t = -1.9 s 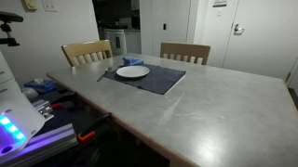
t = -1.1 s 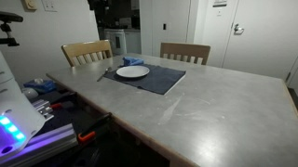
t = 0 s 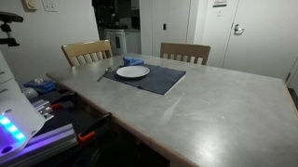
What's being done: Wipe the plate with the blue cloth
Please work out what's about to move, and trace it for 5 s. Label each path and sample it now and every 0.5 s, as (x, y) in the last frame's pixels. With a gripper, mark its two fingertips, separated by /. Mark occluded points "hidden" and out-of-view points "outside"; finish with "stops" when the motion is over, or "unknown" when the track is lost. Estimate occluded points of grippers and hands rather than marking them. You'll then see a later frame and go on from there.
gripper: (112, 20)/(99, 16) (118, 31)/(106, 27) (124, 36)/(112, 32) (127, 38)/(116, 34) (128, 41)/(118, 37) (128, 41)/(117, 37) (128, 43)/(117, 39) (132, 49)/(121, 47) (134, 55)/(124, 55) (133, 57)/(123, 56) (133, 61)/(124, 59)

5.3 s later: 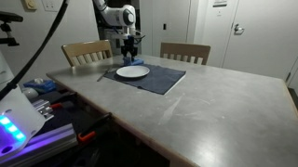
blue cloth: (133, 61) (133, 62) (133, 59) (133, 55) (134, 51) (135, 49) (137, 47) (136, 56) (127, 64) (123, 69) (127, 71)
gripper: (132, 61)/(125, 60) (132, 60)/(129, 60) (131, 63)/(130, 63) (132, 61)/(132, 60) (134, 49)/(133, 49) (132, 40)/(132, 40) (137, 44)/(136, 43) (136, 53)/(136, 53) (128, 61)/(128, 61) (121, 72)/(121, 72) (125, 73)/(125, 72)

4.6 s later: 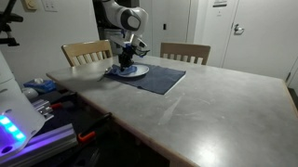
blue cloth: (123, 70) (129, 71) (132, 69) (131, 68) (136, 70) (135, 70) (132, 71) (132, 71) (134, 69) (132, 67) (137, 66)
gripper: (122, 72)/(121, 72) (127, 73)/(127, 73) (137, 71)/(137, 70) (131, 69)/(130, 69) (135, 73)/(135, 73) (136, 71)/(135, 71) (126, 71)/(125, 71) (130, 74)/(130, 73) (137, 70)/(137, 70) (129, 69)/(129, 69) (133, 73)/(133, 73)

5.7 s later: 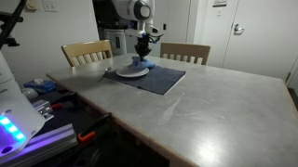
blue cloth: (143, 63) (137, 62) (131, 61) stops
gripper: (142, 61)/(141, 61) (131, 52)/(130, 52) (129, 61)/(129, 61) (131, 64)/(127, 62) (131, 64)/(127, 62) (139, 61)/(132, 58) (148, 56)/(140, 53) (150, 56)/(143, 53) (149, 58)/(142, 55) stops

